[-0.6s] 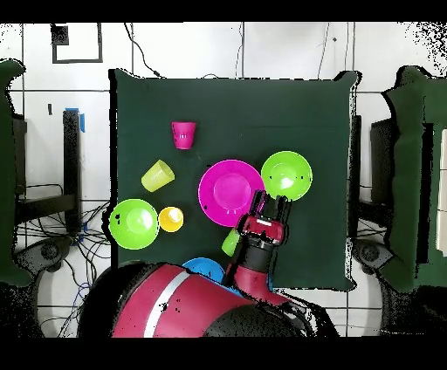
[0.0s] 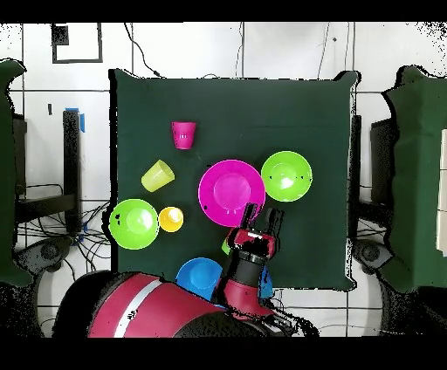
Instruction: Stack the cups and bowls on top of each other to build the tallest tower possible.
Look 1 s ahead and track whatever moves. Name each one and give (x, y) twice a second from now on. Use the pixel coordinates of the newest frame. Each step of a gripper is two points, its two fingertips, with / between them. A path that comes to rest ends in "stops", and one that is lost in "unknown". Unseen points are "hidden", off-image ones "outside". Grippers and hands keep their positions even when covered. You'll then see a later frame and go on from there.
gripper: (256, 204)/(272, 209) (255, 207)/(271, 211) (249, 214)/(265, 217)

